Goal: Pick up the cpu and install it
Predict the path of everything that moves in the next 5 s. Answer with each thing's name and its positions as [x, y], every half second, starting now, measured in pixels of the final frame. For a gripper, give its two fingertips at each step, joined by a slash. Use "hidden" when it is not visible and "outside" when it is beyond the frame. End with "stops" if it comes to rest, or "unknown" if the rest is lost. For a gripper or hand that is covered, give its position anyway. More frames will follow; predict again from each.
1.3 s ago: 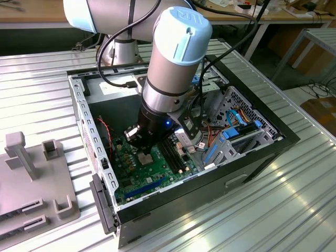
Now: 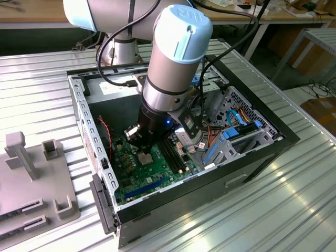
gripper: [145, 150]/[145, 150] [146, 150]/[145, 150] [146, 148]/[146, 148] [146, 148]/[146, 148] [146, 148]/[146, 148] [146, 148]/[146, 148] [147, 148]/[147, 148] [152, 146]/[152, 146] [159, 144]/[159, 144] stops

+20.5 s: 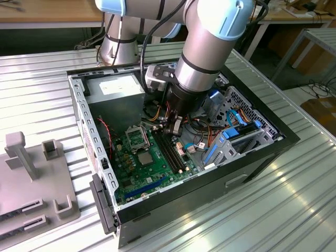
gripper: [167, 136]/[167, 136] [167, 135]/[167, 135] [165, 131]/[165, 131] [162, 127]/[162, 127] [156, 123]/[156, 123] [156, 123]/[156, 123] [156, 123]/[156, 123] [156, 123]/[156, 123] [155, 121]/[155, 121] stops

